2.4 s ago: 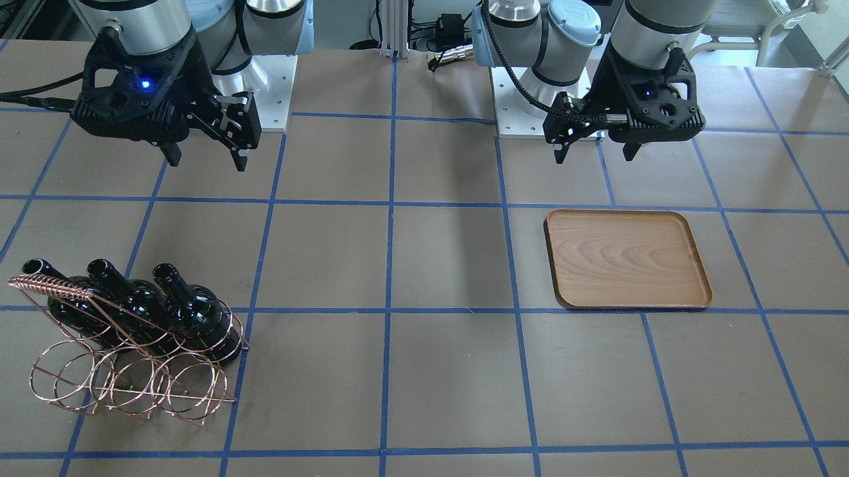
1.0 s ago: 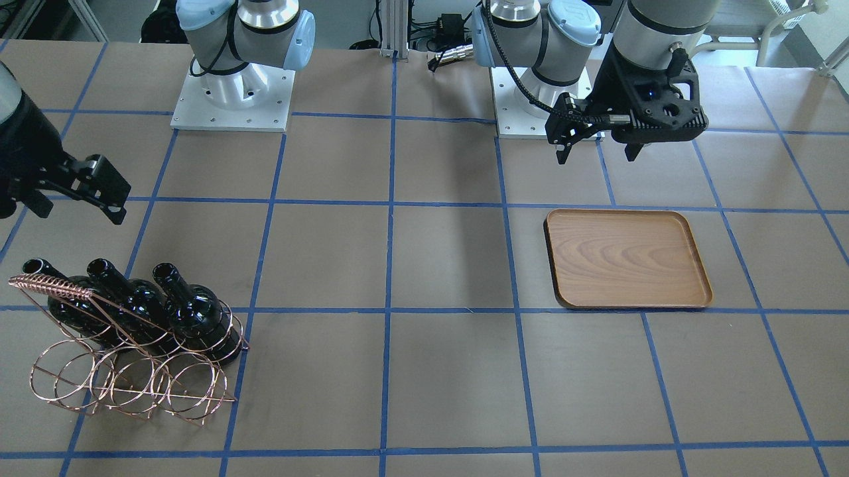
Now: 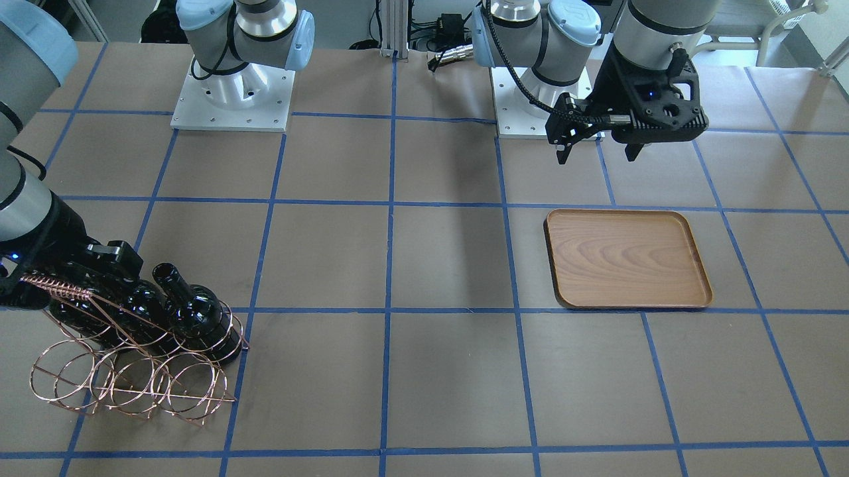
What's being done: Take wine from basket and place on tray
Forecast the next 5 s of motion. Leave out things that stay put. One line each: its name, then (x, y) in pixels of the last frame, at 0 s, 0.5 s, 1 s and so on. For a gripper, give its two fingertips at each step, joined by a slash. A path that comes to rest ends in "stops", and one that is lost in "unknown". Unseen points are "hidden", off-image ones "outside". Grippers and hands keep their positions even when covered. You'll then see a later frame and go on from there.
dark wine bottle: (138, 309) (138, 309) (138, 309) (158, 235) (192, 153) (292, 183) (393, 213) (434, 226) stops
robot's right gripper: (135, 282)/(83, 277) (136, 281)/(100, 279) (127, 282)/(104, 281) (93, 177)/(66, 175) (185, 98)/(160, 94) (375, 168)/(355, 163) (437, 187)/(419, 183) (446, 193)/(428, 188) (455, 194)/(424, 185) (409, 203)/(349, 193) (241, 176)/(170, 176)

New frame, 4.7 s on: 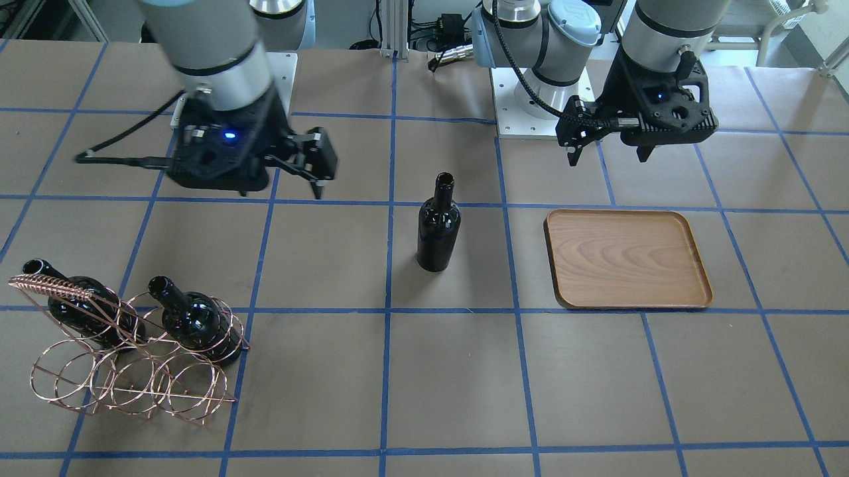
dark wine bottle: (439, 228) (439, 228) (439, 228) (439, 228) (439, 228) (439, 228) (439, 228) (439, 228) (439, 228) (448, 227) (525, 234)
robot's left gripper: (638, 157)/(575, 161) (637, 158)/(574, 162) (620, 161)/(556, 162) (554, 144)/(490, 137) (507, 151)/(447, 141) (482, 182)/(426, 170) (471, 193)/(423, 183) (467, 200)/(425, 190) (457, 200)/(432, 194) (458, 197)/(439, 193) (534, 196)/(513, 193)
robot's right gripper: (332, 196)/(267, 191) (220, 146)/(147, 146) (219, 129)/(146, 126) (227, 129)/(153, 125) stops

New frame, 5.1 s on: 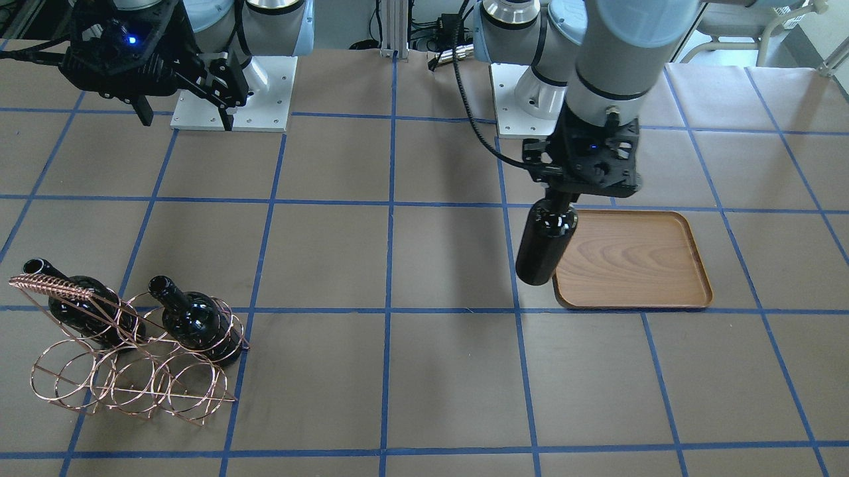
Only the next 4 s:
dark wine bottle: (547, 236) (597, 236) (647, 237) stops
robot's left gripper: (569, 197)/(547, 194) (679, 201)/(658, 199) (699, 205)/(680, 203) (699, 207)/(680, 204) (714, 202)/(671, 197) (740, 186)/(680, 186) (685, 168)/(618, 168) (627, 148)/(559, 144) (610, 135)/(544, 130)

